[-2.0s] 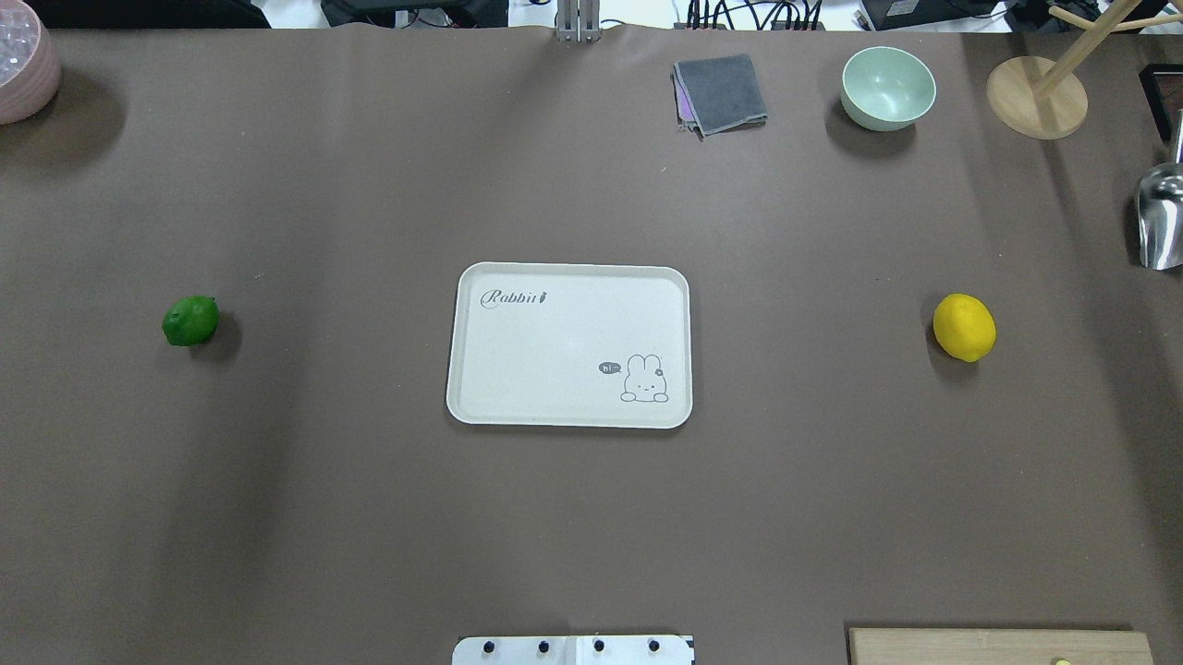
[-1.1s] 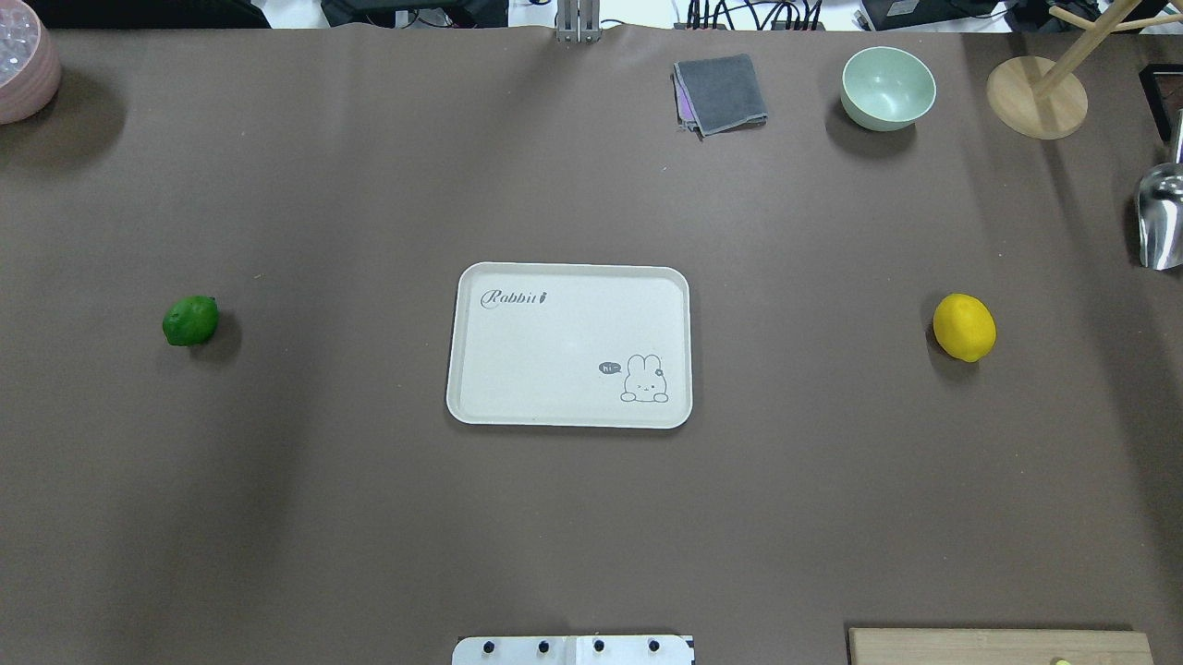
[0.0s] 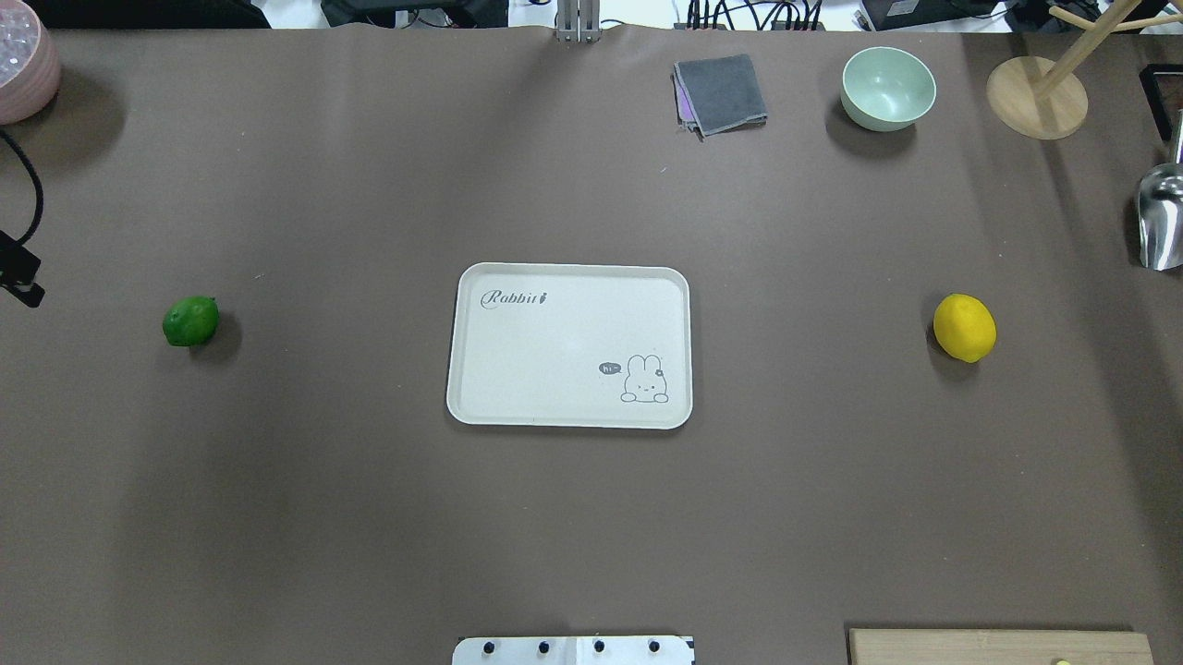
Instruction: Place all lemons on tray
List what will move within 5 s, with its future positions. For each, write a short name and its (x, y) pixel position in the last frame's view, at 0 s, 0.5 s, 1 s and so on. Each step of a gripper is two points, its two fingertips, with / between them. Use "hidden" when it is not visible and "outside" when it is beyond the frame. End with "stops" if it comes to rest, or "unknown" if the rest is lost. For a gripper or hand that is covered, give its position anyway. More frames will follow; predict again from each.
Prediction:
green lime: (190, 321) (190, 321) (190, 321) (190, 321) (192, 322) (194, 323) (182, 316) (163, 306) (145, 256) (183, 219) (256, 234)
yellow lemon: (963, 327) (963, 327) (963, 327) (963, 327) (964, 327) (965, 327) (915, 304) (837, 269) (703, 280) (646, 322) (641, 326)
robot's left gripper: outside/(34, 300) (43, 320)/(125, 319) (90, 322)/(166, 320) (119, 329)/(191, 324) (147, 323)/(214, 317) (174, 318)/(216, 315) (177, 320)/(217, 316) (149, 304)/(193, 298) (124, 254)/(174, 249) (159, 214)/(213, 209) (236, 236)/(289, 226)
robot's right gripper: outside (1130, 247)/outside (1000, 272)/(1062, 273) (956, 301)/(1016, 297) (941, 323)/(1001, 316) (939, 339)/(996, 333) (930, 320)/(971, 316) (827, 274)/(869, 274) (675, 284)/(720, 286) (618, 333)/(663, 333) (616, 334)/(663, 335)

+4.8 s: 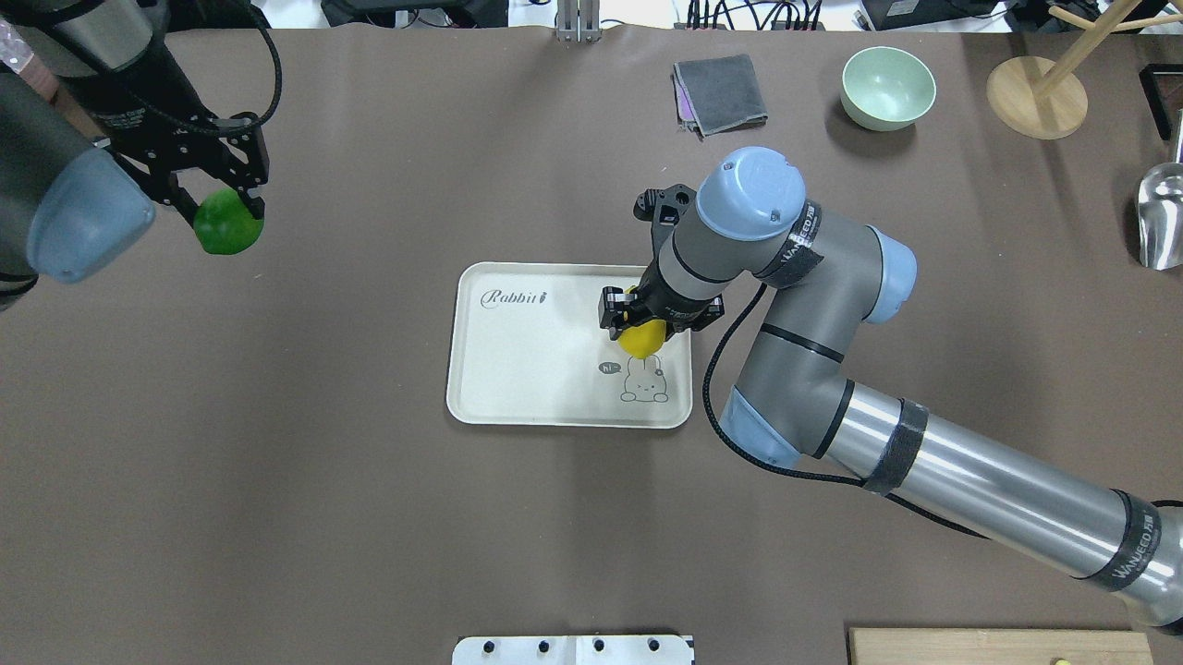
green lime: (227, 222) (308, 258) (385, 304) (445, 336) (473, 336) (496, 336) stops
robot's left gripper: (207, 224)/(261, 215) (283, 259)/(336, 248) (360, 311)/(409, 296) (430, 338)/(474, 323) (460, 332)/(498, 317) (476, 339)/(515, 323) (437, 317)/(503, 295) (272, 258)/(346, 249) (80, 240)/(156, 240) outside outside
robot's right gripper: (615, 335)/(660, 336) (617, 315)/(682, 317) (742, 234)/(807, 244) (980, 209)/(1050, 209) (1166, 208)/outside outside outside outside stops

